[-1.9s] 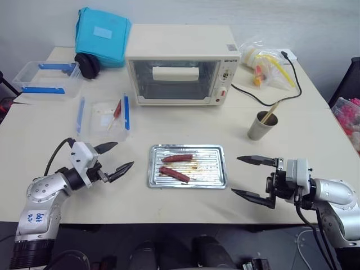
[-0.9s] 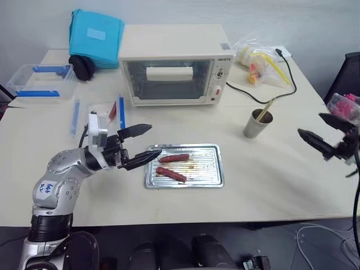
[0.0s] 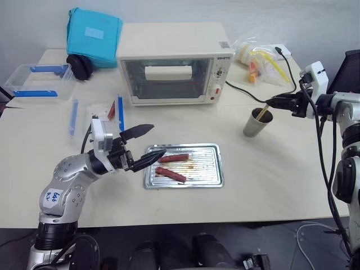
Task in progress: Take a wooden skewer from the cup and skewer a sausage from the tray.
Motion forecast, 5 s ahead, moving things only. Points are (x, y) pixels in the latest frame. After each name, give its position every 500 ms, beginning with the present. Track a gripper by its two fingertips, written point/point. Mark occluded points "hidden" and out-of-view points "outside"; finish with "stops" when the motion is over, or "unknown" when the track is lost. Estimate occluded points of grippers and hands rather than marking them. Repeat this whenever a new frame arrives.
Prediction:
wooden skewer: (262, 114) (264, 118) (263, 117) (264, 117) (263, 117) (248, 98) (224, 69) (210, 70) (207, 71) (207, 70) (145, 114)
metal cup: (258, 123) (262, 125) (262, 125) (263, 126) (263, 126) (266, 126) (270, 127) stops
left gripper: (155, 126)/(167, 150) (154, 126)/(166, 150) (155, 126)/(166, 150) (155, 126)/(166, 150) (154, 127)/(166, 150) (160, 115)/(176, 137) (169, 98)/(191, 117) (193, 72)/(213, 88) (203, 71)/(211, 76) (205, 72)/(210, 75) (142, 116)/(147, 119)
right gripper: (272, 97)/(265, 102) (268, 100)/(267, 102) (271, 97)/(262, 103) (272, 98)/(263, 104) (267, 99)/(264, 102) (257, 75)/(257, 78) (238, 41)/(239, 44) (228, 39)/(229, 43) (227, 40)/(228, 43) (224, 61)/(222, 66) (261, 120)/(253, 133)

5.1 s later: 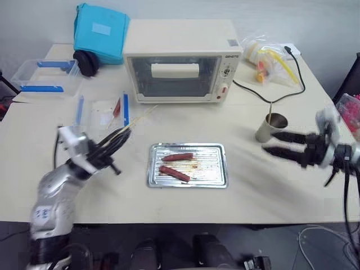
wooden skewer: (129, 125) (93, 138) (93, 138) (99, 137) (101, 138) (114, 147) (144, 169) (150, 176) (152, 177) (153, 177) (156, 177)
red sausage: (174, 173) (173, 173) (173, 173) (171, 173) (170, 172) (178, 171) (197, 169) (201, 169) stops
left gripper: (127, 127)/(131, 130) (93, 138)/(98, 140) (97, 137)/(102, 139) (102, 137)/(107, 139) (105, 137)/(109, 139) (116, 146)/(120, 149) (142, 167)/(146, 172) (147, 174)/(150, 179) (150, 176)/(153, 181) (151, 176)/(154, 181) (154, 175)/(156, 181)
right gripper: (271, 134)/(262, 148) (222, 151)/(220, 178) (169, 168)/(168, 181) (163, 165)/(162, 176) (163, 167)/(162, 176) (170, 167)/(169, 175) (188, 166)/(188, 174) (191, 166)/(191, 173) (191, 166)/(191, 174) stops

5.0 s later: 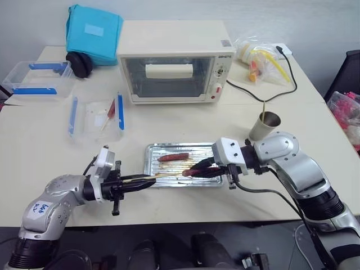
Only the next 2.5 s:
wooden skewer: (156, 177) (163, 174) (170, 170) (141, 155) (101, 138) (61, 120)
red sausage: (200, 172) (200, 170) (202, 167) (166, 145) (119, 118) (73, 91)
metal cup: (264, 125) (265, 125) (266, 126) (268, 127) (270, 128) (272, 129)
left gripper: (154, 175)/(156, 181) (160, 173)/(163, 178) (167, 168)/(170, 174) (139, 154)/(143, 158) (101, 138)/(106, 140) (63, 122)/(69, 121)
right gripper: (190, 168)/(191, 176) (188, 168)/(190, 175) (191, 164)/(192, 172) (205, 150)/(200, 163) (220, 134)/(210, 154) (236, 117)/(219, 144)

